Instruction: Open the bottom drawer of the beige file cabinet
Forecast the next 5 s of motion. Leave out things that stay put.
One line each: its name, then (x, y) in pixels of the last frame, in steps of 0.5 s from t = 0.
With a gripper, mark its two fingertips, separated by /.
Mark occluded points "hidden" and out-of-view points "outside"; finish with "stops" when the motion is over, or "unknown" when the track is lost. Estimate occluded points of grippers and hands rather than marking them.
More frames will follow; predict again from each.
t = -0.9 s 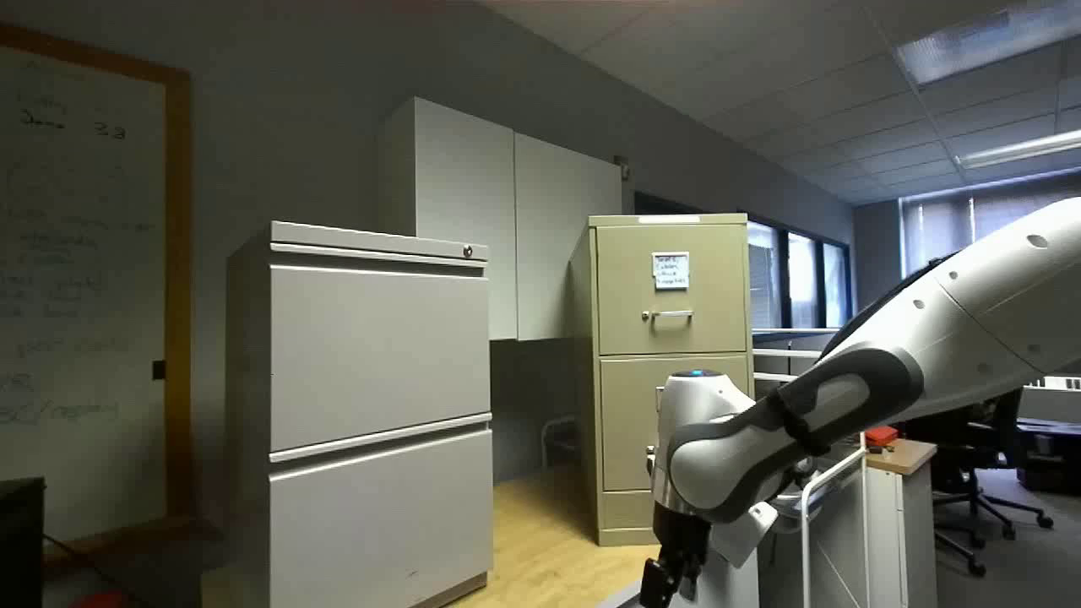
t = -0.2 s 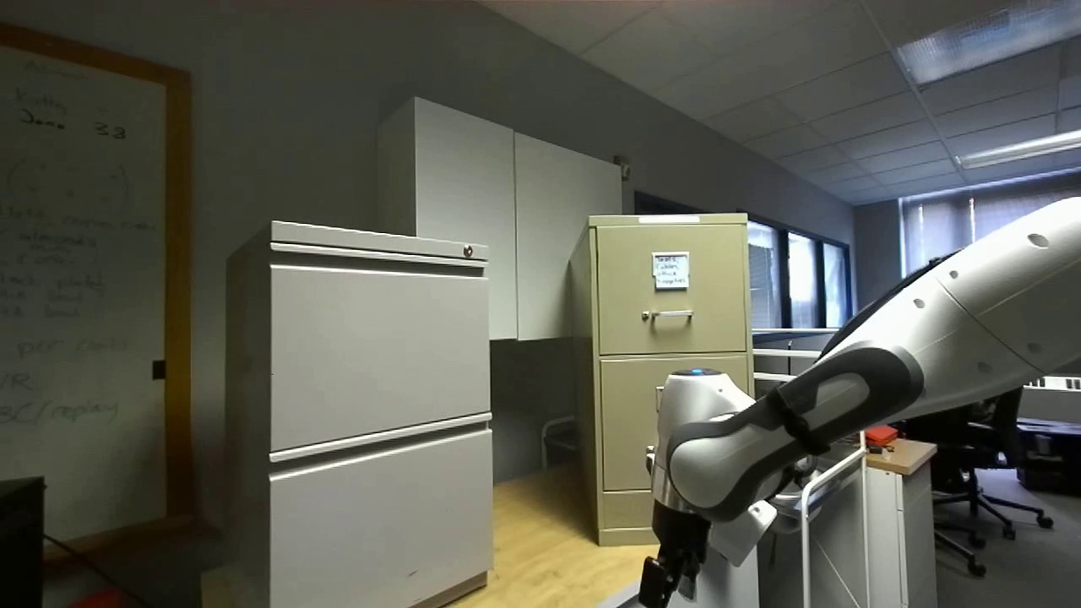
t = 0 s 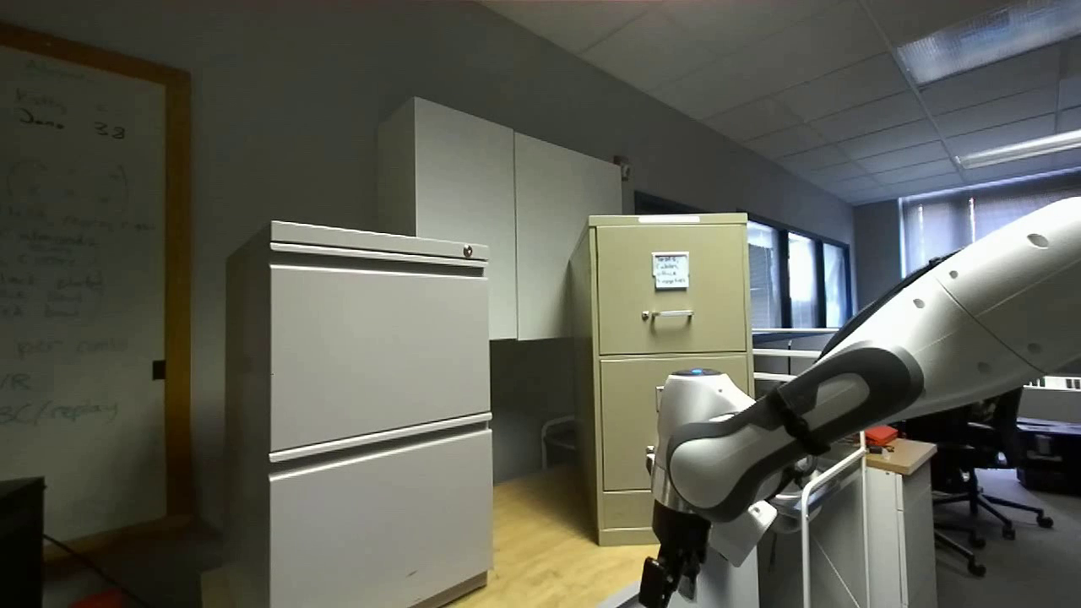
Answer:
gripper: (686, 595)/outside (691, 584)/outside (717, 548)/(681, 558) (736, 520)/(698, 512) (737, 476)/(704, 457) (727, 448)/(703, 421) (715, 462)/(693, 435) (706, 467)/(686, 439) (687, 469)/(678, 457) (682, 463)/(682, 463) (685, 465)/(685, 465)

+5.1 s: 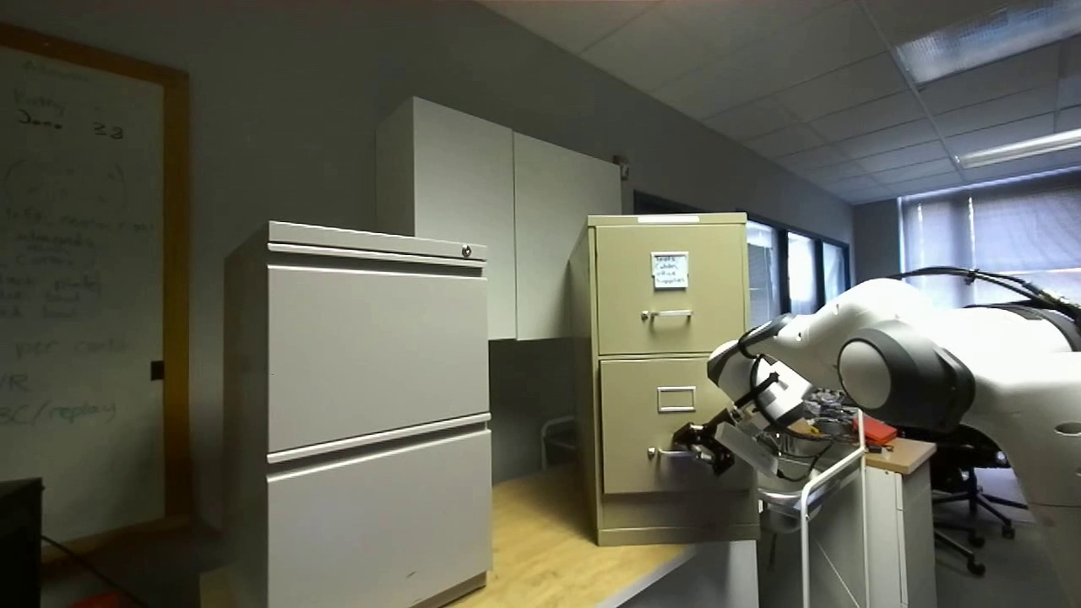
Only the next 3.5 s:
beige file cabinet drawer: (677, 426) (683, 431) (692, 440) (703, 451) (715, 463) (726, 472) stops
gripper: (686, 466)/(686, 466) (694, 474)/(694, 474) (707, 487)/(707, 487) (722, 504)/(722, 504) (739, 521)/(739, 521) (772, 546)/(747, 531) (788, 536)/(741, 516) (774, 504)/(729, 494)

